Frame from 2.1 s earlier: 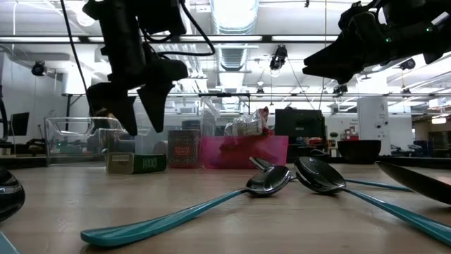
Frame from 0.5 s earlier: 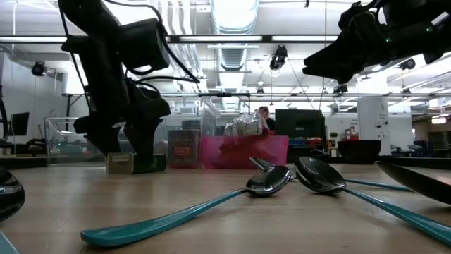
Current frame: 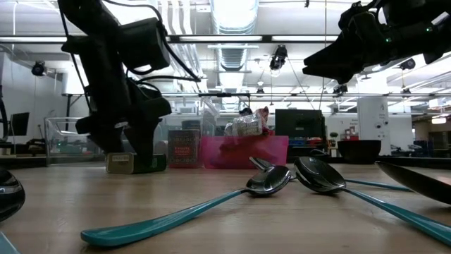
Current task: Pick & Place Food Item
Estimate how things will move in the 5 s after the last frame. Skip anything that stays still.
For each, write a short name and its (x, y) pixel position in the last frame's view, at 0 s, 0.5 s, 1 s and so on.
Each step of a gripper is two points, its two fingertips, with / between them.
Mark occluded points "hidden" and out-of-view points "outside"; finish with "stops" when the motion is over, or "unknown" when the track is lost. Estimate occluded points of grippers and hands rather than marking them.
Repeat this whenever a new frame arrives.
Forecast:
green and tan box: (136, 163) (137, 163) (161, 133) (184, 103) (200, 82) (185, 98) (171, 114) (159, 124) (158, 126) (153, 132) (154, 132)
robot's left gripper: (124, 166)/(148, 165) (128, 166)/(147, 165) (128, 165)/(146, 165) (154, 141)/(172, 137) (196, 74)/(211, 68) (174, 66)/(193, 65) (160, 109)/(178, 107) (150, 125)/(169, 124) (151, 125)/(172, 123) (149, 125)/(176, 123) (156, 118)/(183, 114)

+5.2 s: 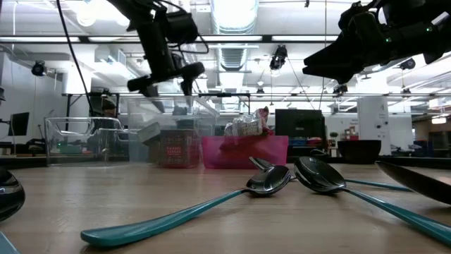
robot's left gripper: (163, 112)/(189, 107) (189, 84)/(213, 78) (197, 71)/(220, 61) (196, 73)/(223, 55) (161, 109)/(202, 88) (93, 104)/(173, 84) (19, 68)/(144, 70) outside/(59, 33) outside/(7, 80) outside/(26, 108) (12, 146)/(62, 100)

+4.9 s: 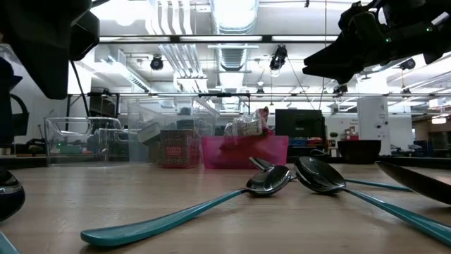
teal-handled spoon: (4, 219) (4, 219) (4, 219) (6, 221) (25, 218) (69, 206) (113, 194) (163, 155) (218, 98) (215, 57) (188, 41)
robot's left gripper: (9, 143)/(60, 99) outside/(16, 125) outside outside outside outside (18, 157)/(18, 157) (106, 95)/(106, 95) (149, 70)/(150, 70) (153, 37)/(153, 37) (138, 21)/(139, 21)

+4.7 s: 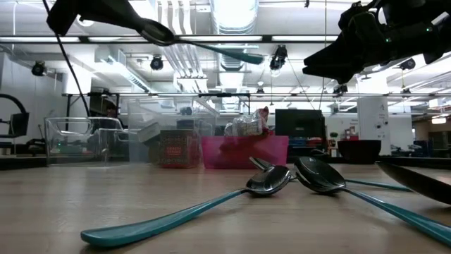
teal-handled spoon: (199, 44) (181, 39) (181, 42) (150, 67) (119, 92) (103, 114) (107, 133) (108, 145) (104, 153) (103, 157) (103, 157)
robot's left gripper: (144, 27)/(145, 26) (138, 21)/(139, 21) (140, 24)/(140, 24) (110, 58)/(110, 58) (83, 70)/(83, 70) (80, 93)/(81, 93) (92, 116)/(92, 116) (82, 129)/(82, 129) (77, 131)/(85, 131) (75, 130)/(87, 130) (89, 103)/(100, 104)

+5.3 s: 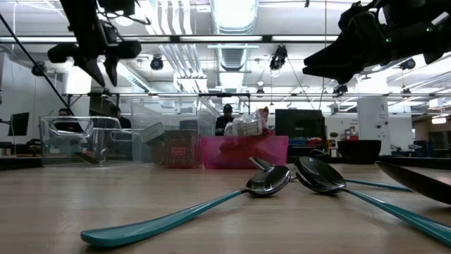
teal-handled fork: (343, 179) (343, 179) (343, 179) (343, 179) (343, 179) (343, 179) (343, 179) (343, 179) (344, 179) (342, 176) (314, 173)
robot's left gripper: (105, 86)/(115, 86) (130, 81)/(141, 77) (160, 80)/(171, 69) (206, 114)/(221, 100) (230, 148)/(244, 133) (242, 166)/(256, 153) (255, 165)/(267, 152) (255, 167)/(262, 159) (256, 165)/(261, 159) (259, 162)/(259, 162) (247, 160)/(247, 160)

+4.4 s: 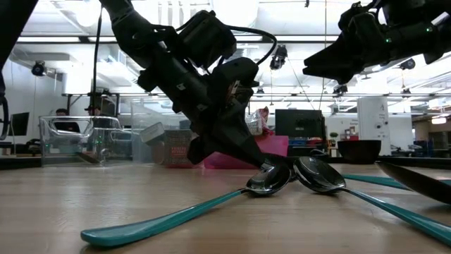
teal-handled fork: (348, 176) (320, 173) (283, 170) (214, 165) (145, 161) (89, 159) (86, 166) stops
robot's left gripper: (259, 162)/(259, 162) (251, 163)/(251, 163) (205, 155)/(205, 155) (114, 157)/(114, 157) (43, 156)/(43, 156) (19, 164)/(19, 164) (14, 163)/(23, 166) (17, 158)/(35, 164) (85, 133)/(93, 138) (94, 148)/(100, 153) (79, 162)/(84, 172)

